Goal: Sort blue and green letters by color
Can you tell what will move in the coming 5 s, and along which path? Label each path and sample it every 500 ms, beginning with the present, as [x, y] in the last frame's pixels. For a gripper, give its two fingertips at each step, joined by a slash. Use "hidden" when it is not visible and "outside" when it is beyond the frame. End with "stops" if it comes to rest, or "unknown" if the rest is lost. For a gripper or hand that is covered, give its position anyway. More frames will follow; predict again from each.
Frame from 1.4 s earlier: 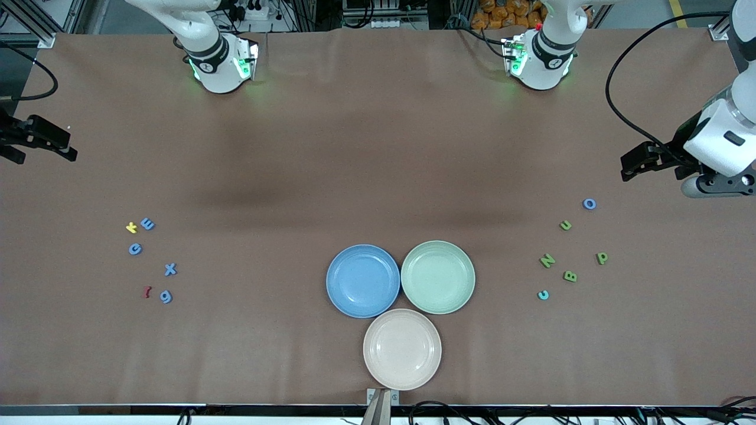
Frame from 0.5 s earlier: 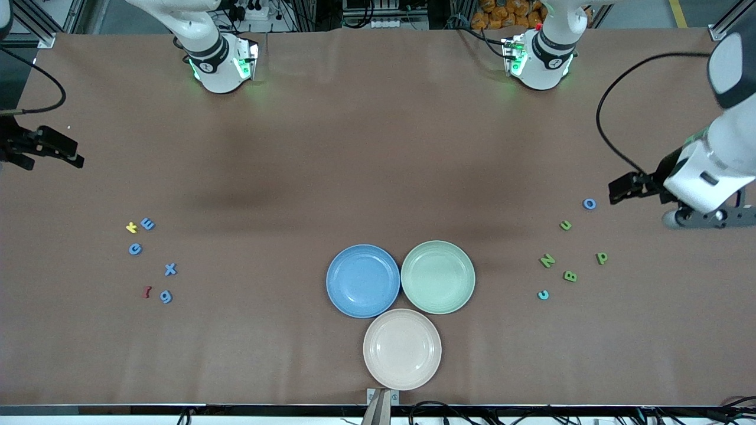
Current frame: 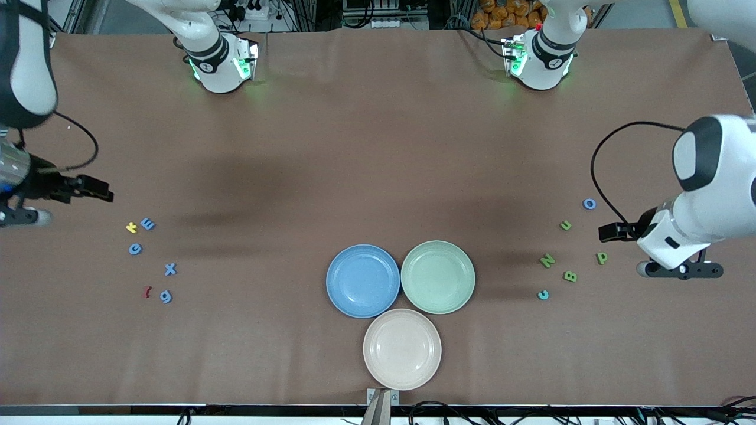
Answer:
blue letter X: [170, 269] [170, 269] [170, 269] [170, 269] [170, 269] [170, 269] [170, 269] [175, 276] [194, 286] hidden hidden
green letter P: [601, 257] [601, 257] [601, 257] [601, 257] [601, 257] hidden hidden hidden hidden [447, 262] [450, 262]
robot's left gripper: [603, 238]/[645, 238] [598, 261]/[634, 264] [589, 266]/[621, 268] [589, 259]/[620, 262] [596, 261]/[609, 263] [590, 263]/[599, 264] [560, 269]/[569, 270] [497, 264]/[506, 263] [457, 262]/[465, 260] [445, 269]/[467, 265] [471, 269]/[503, 268]
robot's right gripper: [71, 198]/[110, 197] [107, 238]/[141, 233] [146, 267]/[177, 260] [157, 275]/[187, 265] [158, 273]/[188, 263] [157, 272]/[186, 263] [165, 271]/[178, 267] [168, 272]/[177, 269] [204, 285]/[213, 284] [268, 272]/[276, 274] [327, 260]/[333, 266]

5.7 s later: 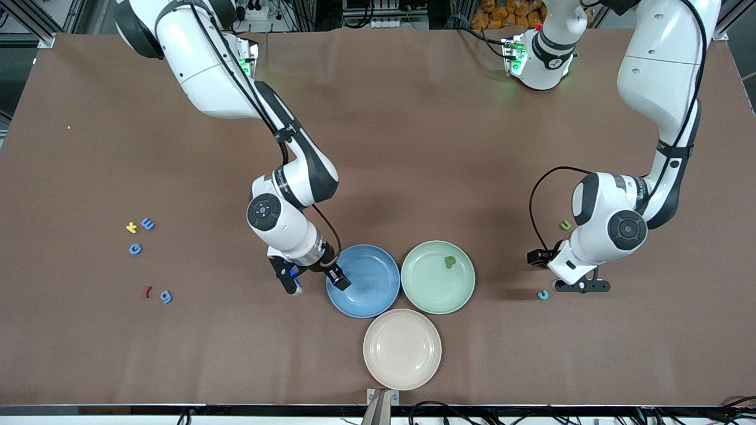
blue lowercase letter g: [165, 296] [165, 296] [165, 296] hidden [165, 296] [165, 296] [165, 296] [165, 297] [165, 297] [183, 300] [224, 296]
green letter N: hidden [547, 260] hidden hidden hidden hidden hidden hidden hidden hidden [455, 270]
robot's left gripper: [532, 263]/[564, 263] [534, 265]/[563, 256] [534, 268]/[561, 258] [538, 267]/[556, 261] [542, 260]/[552, 257] [540, 263]/[550, 260] [528, 264]/[539, 262] [493, 262]/[505, 259] [462, 263]/[473, 260] [451, 269]/[464, 266] [455, 276]/[485, 268]
robot's right gripper: [335, 265]/[348, 283] [287, 278]/[309, 297] [219, 291]/[250, 294] [172, 300]/[205, 292] [152, 301]/[184, 287] [148, 305]/[178, 290] [152, 305]/[181, 290] [157, 300]/[169, 295] [159, 300]/[170, 295] [176, 302]/[186, 298] [222, 295]/[231, 293]

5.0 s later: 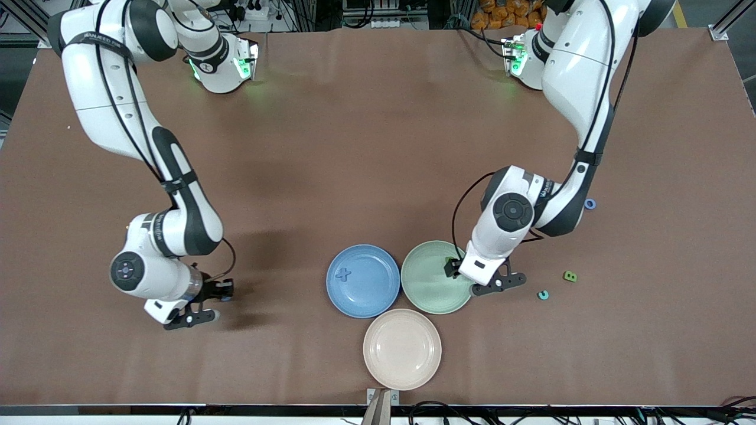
blue lowercase letter g: [224, 296] hidden hidden hidden [354, 294] stops
robot's left gripper: [454, 276]/[484, 268] [499, 269]/[532, 265] [546, 256]/[579, 253] [562, 244]/[593, 240] [548, 237]/[578, 235] [554, 229]/[584, 227] [556, 228]/[578, 226] [560, 228]/[571, 228] [554, 241]/[565, 241] [505, 251]/[516, 249] [453, 262]/[463, 259]
robot's right gripper: [221, 295]/[230, 293] [287, 281]/[295, 283] [341, 278]/[348, 283] [351, 285]/[359, 291] [332, 279]/[356, 295] [288, 284]/[314, 294] [254, 262]/[283, 269] [223, 241]/[254, 244] [164, 244]/[196, 241] [130, 252]/[161, 243] [122, 260]/[152, 249]

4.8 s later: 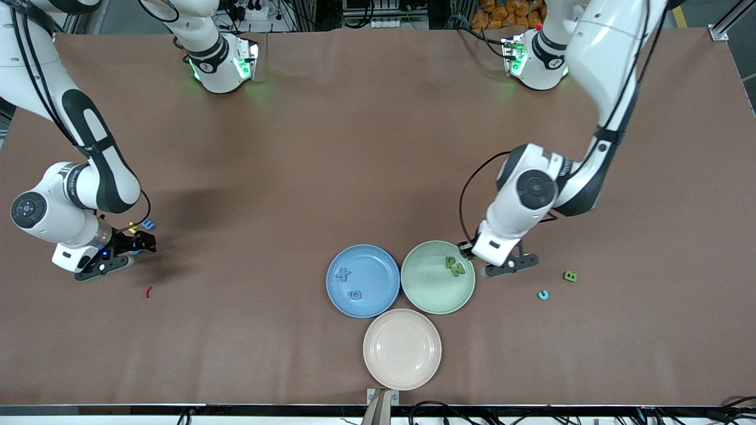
blue capital letter G: hidden hidden [135, 249] [131, 250] [136, 258] hidden hidden hidden hidden [341, 287] [341, 287]
green letter B: [569, 276] [569, 276] [569, 276] hidden [569, 276] [569, 276] [569, 276] [568, 277] [545, 275] hidden hidden
robot's left gripper: [467, 257]/[478, 255] [449, 268]/[467, 263] [479, 271]/[512, 266] [530, 271]/[564, 275] [568, 270]/[600, 281] [557, 272]/[588, 284] [560, 275]/[582, 283] [564, 277]/[575, 281] [542, 276]/[555, 278] [483, 269]/[495, 268] [459, 270]/[470, 267]
robot's right gripper: [122, 261]/[153, 249] [119, 258]/[149, 247] [120, 257]/[149, 246] [126, 253]/[137, 249] [131, 258]/[142, 253] [160, 276]/[171, 272] [223, 275]/[235, 275] [289, 268]/[299, 271] [332, 275]/[341, 281] [329, 273]/[351, 289] [281, 279]/[309, 290]

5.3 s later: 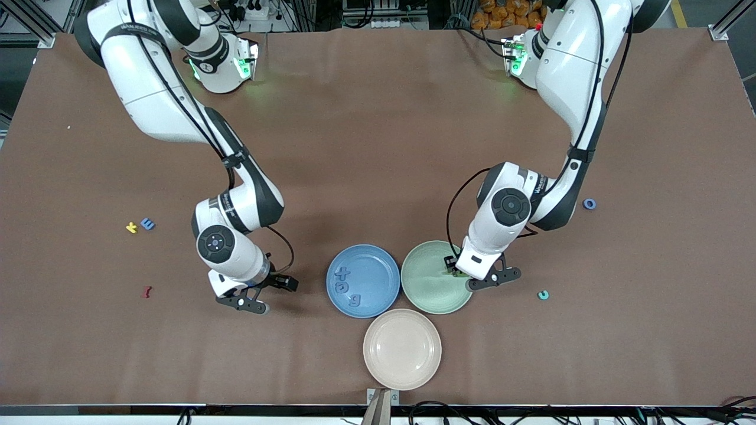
robot's left gripper: [453, 272]/[471, 267] [459, 278]/[489, 271] [509, 277]/[541, 278] [550, 275]/[583, 276] [590, 256]/[629, 255] [620, 208]/[665, 207] [640, 174]/[689, 172] [634, 155]/[684, 155] stops
robot's right gripper: [261, 280]/[291, 288] [233, 276]/[265, 278] [220, 268]/[252, 263] [182, 258]/[214, 247] [158, 246]/[188, 234] [157, 235]/[185, 217] [141, 242]/[168, 221] [129, 240]/[155, 220] [136, 238]/[159, 217] [134, 236]/[156, 217] [140, 232]/[149, 225]

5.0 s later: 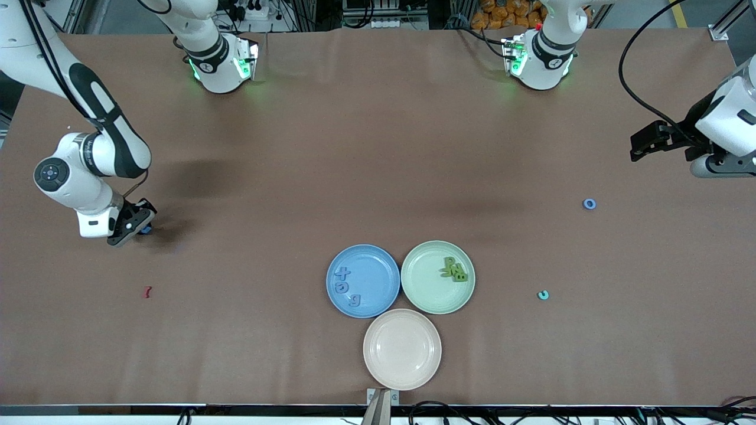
blue letter E: [145, 228] [149, 234] hidden hidden hidden hidden hidden [339, 272] stops
robot's right gripper: [140, 232]/[149, 225] [145, 238]/[152, 232] [171, 250]/[179, 244] [222, 256]/[231, 252] [285, 255]/[295, 253] [329, 259]/[338, 260] [335, 268]/[347, 270] [304, 271]/[336, 275] [234, 272]/[268, 271] [187, 245]/[224, 242] [146, 221]/[185, 218]

